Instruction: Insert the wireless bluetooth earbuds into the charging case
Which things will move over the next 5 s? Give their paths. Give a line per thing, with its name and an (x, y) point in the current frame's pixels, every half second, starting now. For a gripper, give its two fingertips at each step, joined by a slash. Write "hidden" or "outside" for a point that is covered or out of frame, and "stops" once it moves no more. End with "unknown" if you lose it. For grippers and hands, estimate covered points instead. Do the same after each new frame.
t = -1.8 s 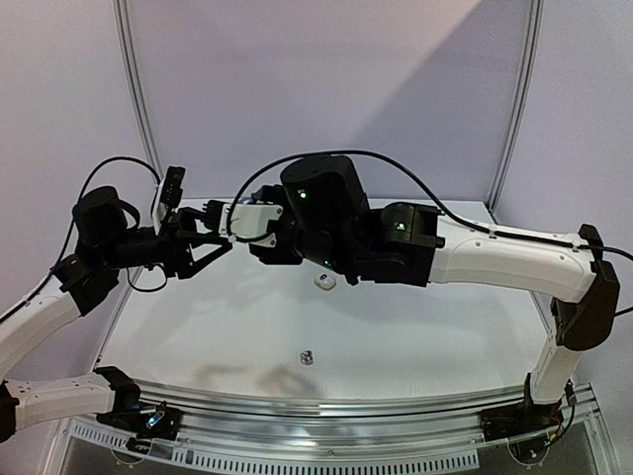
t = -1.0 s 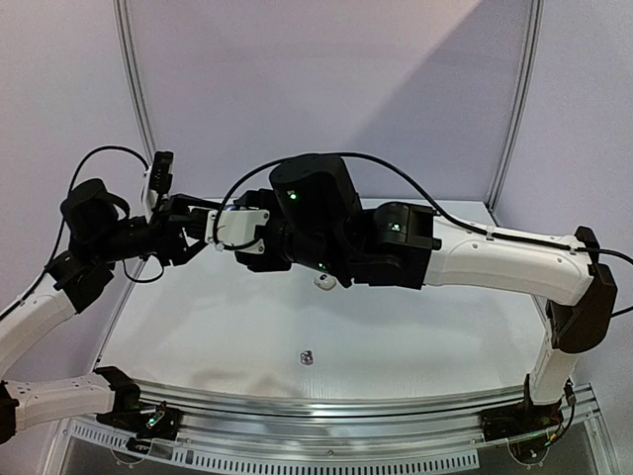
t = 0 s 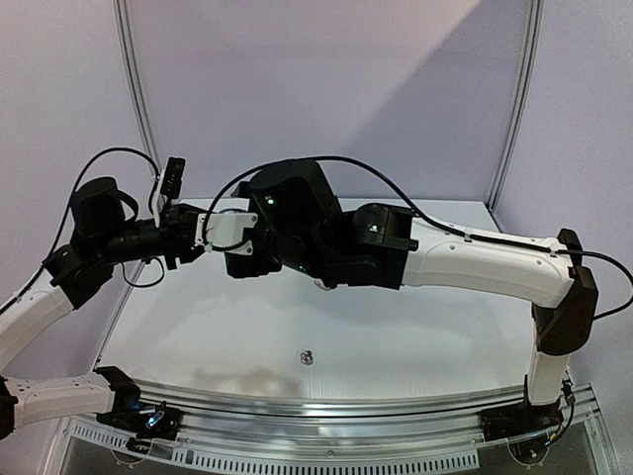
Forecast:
robot's left gripper: (229, 221)/(230, 228) (225, 226)/(222, 237) (222, 223)/(218, 234) (222, 223)/(218, 235) (222, 224)/(218, 235) (226, 220)/(217, 246) (226, 226)/(220, 242) (226, 226)/(222, 236) (226, 226)/(222, 236) (225, 232)/(221, 246) (227, 238)/(224, 252)
robot's right gripper: (226, 249)/(234, 197) (254, 204)/(270, 167) (236, 249)/(240, 238) (235, 248)/(239, 236) (234, 247)/(239, 235) (234, 245)/(237, 236) (234, 241)/(236, 233) (233, 240)/(236, 231) (232, 244)/(239, 225) (230, 237)/(241, 213) (227, 225)/(240, 199)

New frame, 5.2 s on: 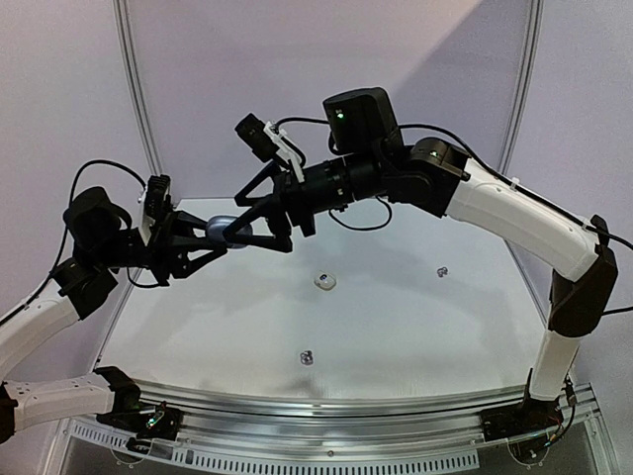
purple charging case: (228, 232) (228, 234) (228, 237) (230, 240) (232, 244) (236, 242) (243, 233) (250, 224) (256, 223) (261, 223) (264, 223)
robot's left gripper: (228, 234)/(225, 247) (227, 234)/(224, 247) (227, 237)/(224, 252) (228, 244)/(225, 260) (228, 251)/(225, 267) (231, 252)/(228, 264) (233, 250)/(231, 261) (246, 233)/(246, 241) (254, 237)/(255, 246) (259, 228)/(260, 237) (261, 231)/(261, 240)
robot's right gripper: (225, 238)/(236, 203) (228, 251)/(244, 217) (229, 251)/(245, 218) (228, 250)/(244, 217) (230, 241)/(246, 210) (225, 223)/(242, 195) (384, 166)/(412, 176) (427, 209)/(449, 208) (440, 243)/(453, 239) (439, 261)/(448, 256) (440, 264)/(448, 260)

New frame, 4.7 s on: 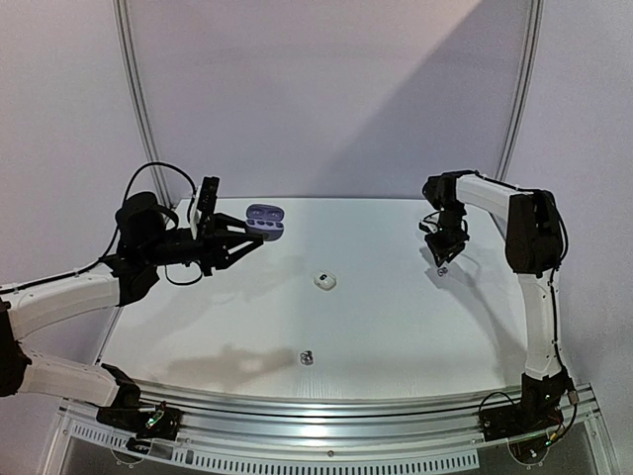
purple charging case: (264, 223) (264, 224) (264, 224) (264, 224) (264, 224) (256, 211) (244, 201) (233, 193) stops
purple earbud: (442, 271) (442, 271) (442, 271) (442, 271) (442, 271) (408, 241) (319, 194) (242, 156) (232, 173) (235, 185) (235, 189)
robot's left gripper: (261, 230)/(261, 239) (261, 231)/(261, 240) (260, 232)/(261, 241) (260, 232)/(261, 241) (260, 231)/(261, 240) (252, 221)/(256, 229) (243, 210)/(250, 219) (233, 202)/(240, 209) stops
robot's right gripper: (439, 264)/(448, 260) (440, 263)/(446, 260) (441, 269)/(446, 266) (443, 269)/(447, 268) (444, 269)/(446, 268) (430, 221)/(433, 220) (282, 153)/(286, 151) (244, 151)/(248, 149) (235, 169)/(239, 166) (237, 180)/(241, 178) (237, 184)/(241, 181)

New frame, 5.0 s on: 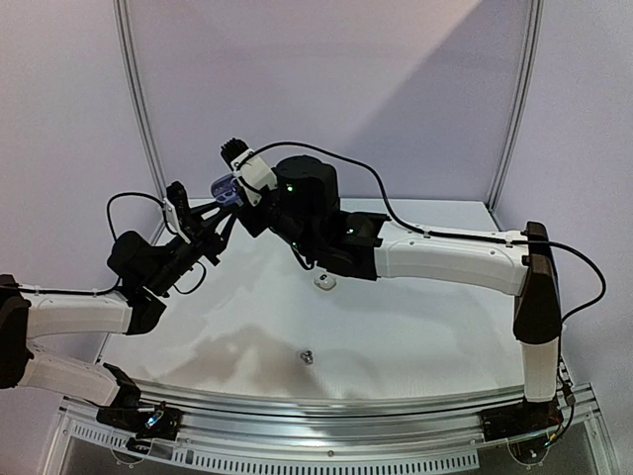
purple charging case: (230, 190) (230, 191) (231, 192) (235, 197) (239, 202) stops
purple earbud: (235, 189) (236, 192) (237, 195) (241, 198) (244, 201) stops
robot's left gripper: (230, 201)/(238, 207) (230, 201)/(237, 206) (230, 202)/(238, 208) (228, 200)/(236, 206) (239, 212)/(245, 220) stops
robot's right gripper: (237, 184)/(241, 181) (236, 186)/(242, 181) (239, 191)/(246, 185) (247, 191)/(259, 181) (243, 158)/(243, 157) (240, 195)/(240, 195) (246, 194)/(246, 194) (245, 200)/(247, 199) (248, 187)/(256, 181) (251, 192)/(259, 186) (253, 193)/(256, 191)

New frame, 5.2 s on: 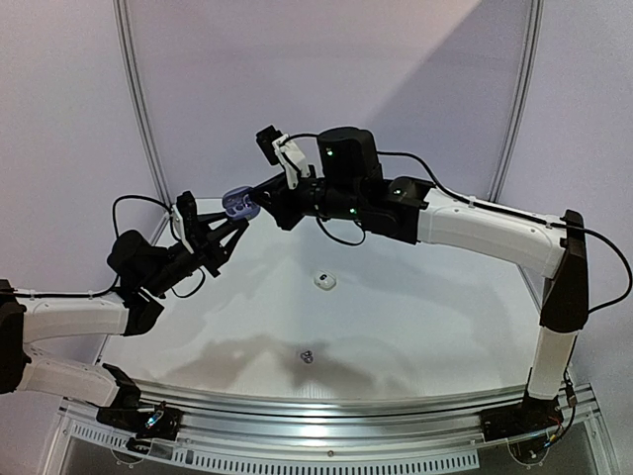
purple charging case: (241, 204) (241, 203) (239, 201) (234, 198) (223, 195) (216, 198) (216, 198) (218, 199) stops
purple earbud: (247, 203) (247, 202) (245, 200) (242, 197) (231, 195) (224, 198) (224, 198) (226, 199) stops
robot's left gripper: (238, 212)/(245, 221) (237, 210)/(244, 219) (237, 210)/(243, 218) (235, 208)/(242, 216) (218, 202)/(226, 208) (213, 207)/(222, 213) (214, 208)/(222, 213) (216, 210)/(224, 216) stops
robot's right gripper: (253, 194)/(256, 192) (254, 197)/(256, 195) (251, 199)/(256, 195) (266, 160)/(281, 153) (304, 254)/(324, 250) (303, 337)/(309, 325) (303, 340)/(305, 326) (308, 348)/(308, 336) (309, 352)/(309, 343) (309, 354)/(309, 346) (309, 354)/(309, 350)

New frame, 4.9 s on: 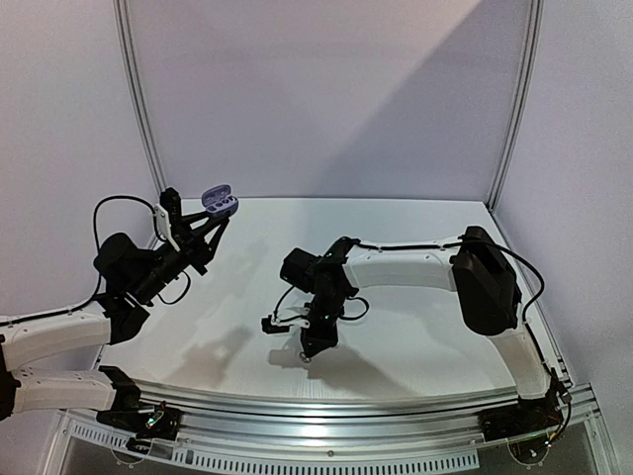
purple earbud: (306, 357) (294, 335) (251, 141) (206, 174) (210, 190) (211, 195) (212, 198) (212, 197) (215, 201) (217, 204) (220, 208)
robot's right gripper: (309, 355)/(309, 350) (299, 331)/(300, 328) (254, 141)/(258, 139) (214, 172)/(218, 169) (215, 194)/(218, 191) (216, 196)/(219, 192) (217, 198)/(220, 195) (219, 198)/(222, 195) (220, 202)/(226, 196) (221, 205)/(227, 198) (223, 209)/(231, 202)

